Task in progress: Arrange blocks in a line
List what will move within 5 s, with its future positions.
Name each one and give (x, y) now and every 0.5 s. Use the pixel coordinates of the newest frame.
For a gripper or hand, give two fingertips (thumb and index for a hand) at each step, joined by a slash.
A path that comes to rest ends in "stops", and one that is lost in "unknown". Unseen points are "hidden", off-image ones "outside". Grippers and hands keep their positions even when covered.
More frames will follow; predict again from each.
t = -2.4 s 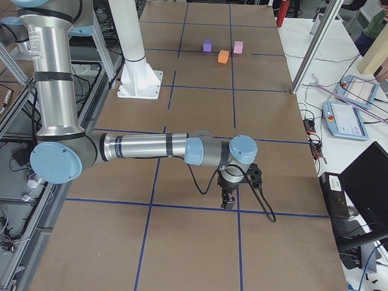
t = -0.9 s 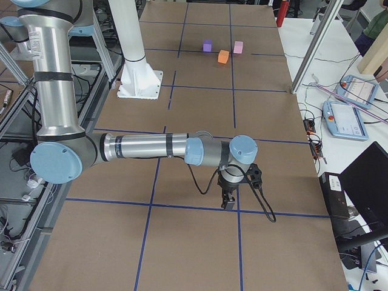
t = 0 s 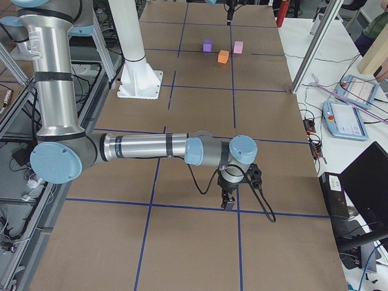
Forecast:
orange block: (223, 57) (223, 57) (223, 57) (223, 57) (223, 57) (223, 57) (223, 58) (225, 49) (226, 41) stops
robot's left gripper: (228, 23)/(226, 28) (226, 38)/(223, 43) (225, 47)/(221, 52) (223, 52)/(220, 57) (222, 53)/(219, 59) (220, 55)/(218, 61) (219, 58)/(217, 62) (222, 55)/(220, 58) (225, 41)/(223, 45) (220, 38)/(219, 41) (219, 39)/(218, 43)

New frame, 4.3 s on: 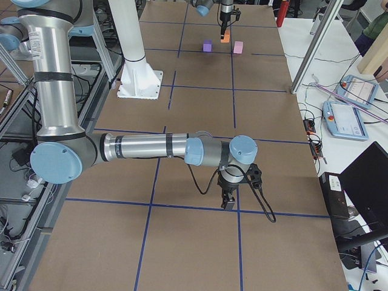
orange block: (225, 36) (224, 38) (224, 40) (224, 42) (223, 44) stops
robot's left gripper: (221, 38)/(220, 41) (219, 39)/(218, 42) (219, 41)/(218, 44) (219, 43)/(218, 47) (219, 46)/(217, 49) (218, 47)/(217, 50) (218, 47)/(217, 50) (218, 45)/(216, 50) (219, 43)/(217, 48) (220, 37)/(219, 42) (228, 18)/(227, 24)

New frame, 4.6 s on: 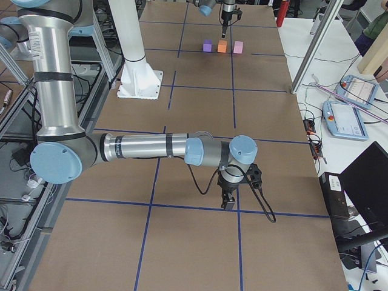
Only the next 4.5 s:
person's hand: outside outside outside outside outside outside outside (365, 27)/(362, 29) (354, 32)/(350, 32) (347, 35)/(343, 33)
robot's left gripper: (221, 34)/(220, 40) (229, 14)/(227, 20) (226, 2)/(224, 7) (220, 3)/(219, 7) (220, 1)/(219, 5) outside/(218, 1) outside outside outside outside

